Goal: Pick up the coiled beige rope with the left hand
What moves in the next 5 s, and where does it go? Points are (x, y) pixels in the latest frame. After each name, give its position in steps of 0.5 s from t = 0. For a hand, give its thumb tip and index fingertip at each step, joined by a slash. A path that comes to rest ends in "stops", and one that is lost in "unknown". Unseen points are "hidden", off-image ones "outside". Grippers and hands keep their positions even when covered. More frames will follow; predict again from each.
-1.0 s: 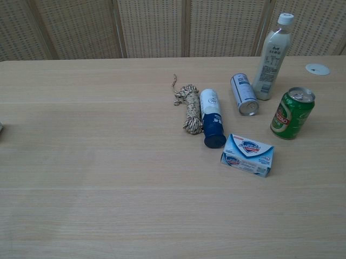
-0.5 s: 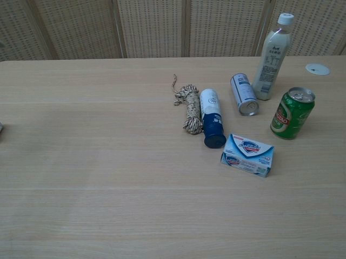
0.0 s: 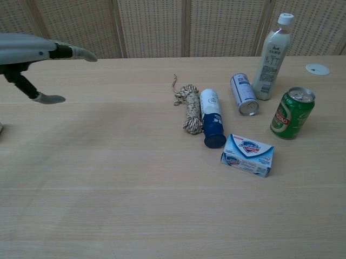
coiled beige rope: (191, 108) (191, 108) (191, 108) (191, 108) (154, 124) (102, 149) (102, 149) (102, 149) (102, 149) (100, 152) (92, 117)
left robot hand: (65, 99)/(97, 60) (133, 111)/(162, 79) (160, 121)/(188, 93) (173, 132)/(202, 105) (163, 131)/(191, 104) (135, 111)/(163, 80) (97, 140)/(129, 108) (82, 165)/(109, 128) (90, 166)/(117, 130) (92, 162)/(109, 143) (91, 126)/(100, 109)

